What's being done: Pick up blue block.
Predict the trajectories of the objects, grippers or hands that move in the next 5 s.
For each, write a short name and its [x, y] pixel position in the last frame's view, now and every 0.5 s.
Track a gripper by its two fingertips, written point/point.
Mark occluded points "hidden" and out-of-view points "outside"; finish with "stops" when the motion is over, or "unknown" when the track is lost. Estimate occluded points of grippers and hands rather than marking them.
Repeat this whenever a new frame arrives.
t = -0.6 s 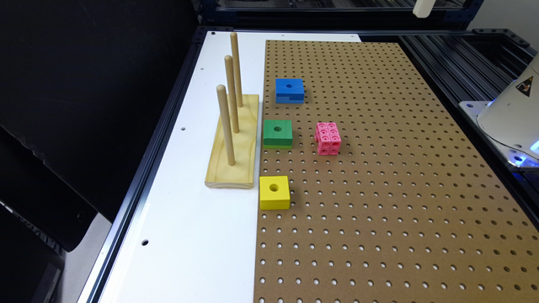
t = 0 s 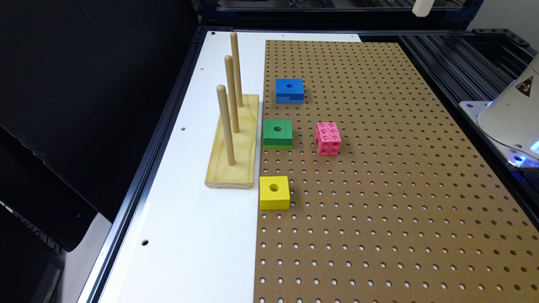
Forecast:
robot gripper: [420, 15]/[415, 11] [409, 13]/[404, 9] [398, 11]/[394, 6] [379, 5]/[375, 2] [364, 3]/[360, 0] outside outside [330, 19]/[326, 9] [325, 40]/[320, 21] [320, 55]/[315, 35] [314, 61]/[309, 41]

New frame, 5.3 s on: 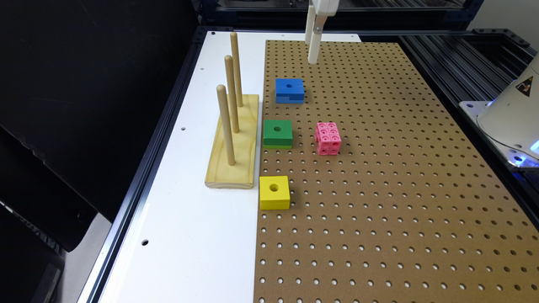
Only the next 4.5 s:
blue block: [290, 91] [290, 91] [290, 91] [290, 91] [290, 91] [290, 91] [290, 90] [291, 79] [293, 67] [294, 55]
robot gripper: [312, 62]/[307, 43] [305, 81]/[301, 60] [302, 87]/[299, 66] [301, 90]/[297, 69] [297, 95]/[294, 74] [289, 104]/[287, 82] [286, 104]/[286, 86] [288, 94]/[287, 77] [289, 82]/[288, 65] [291, 70]/[289, 54]

